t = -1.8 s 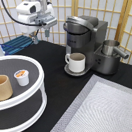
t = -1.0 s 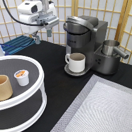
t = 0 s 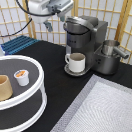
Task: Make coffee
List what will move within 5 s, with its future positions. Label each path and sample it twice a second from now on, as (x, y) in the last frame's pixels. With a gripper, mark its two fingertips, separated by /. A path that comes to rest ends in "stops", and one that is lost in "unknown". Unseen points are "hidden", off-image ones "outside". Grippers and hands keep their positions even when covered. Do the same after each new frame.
coffee machine lid with silver handle: (80, 24) (81, 24) (81, 24) (81, 21) (81, 18) (82, 16) (82, 14) stops

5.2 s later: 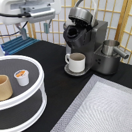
white coffee pod: (22, 78) (22, 78) (22, 78) (22, 78) (22, 78) (22, 78) (22, 78) (22, 78) (21, 74) (26, 64) (40, 46)
gripper: outside outside outside outside (14, 3)/(14, 7) (14, 8)/(15, 12) (15, 10)/(16, 15) (15, 12)/(15, 17) (15, 14)/(15, 14) (14, 4)/(14, 5) outside

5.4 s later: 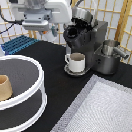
white coffee pod: (49, 34) (59, 28) (66, 23) (69, 24) (71, 26) (72, 29) (72, 31) stops
gripper: outside outside outside outside outside outside (79, 0)/(79, 1) (80, 0)/(80, 1) outside/(81, 2) outside/(78, 1) outside

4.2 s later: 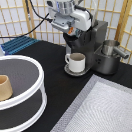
white coffee pod: (72, 31) (72, 31) (72, 31) (72, 31) (72, 31) (72, 31) (73, 30) (77, 31) stops
coffee machine lid with silver handle: (82, 14) (82, 14) (82, 14) (82, 14) (82, 14) (82, 14) (82, 15) (81, 19) stops
gripper: outside/(80, 4) outside outside outside outside outside outside outside outside outside outside

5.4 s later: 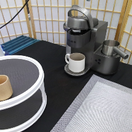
coffee machine lid with silver handle: (81, 19) (81, 22) (80, 25) stops

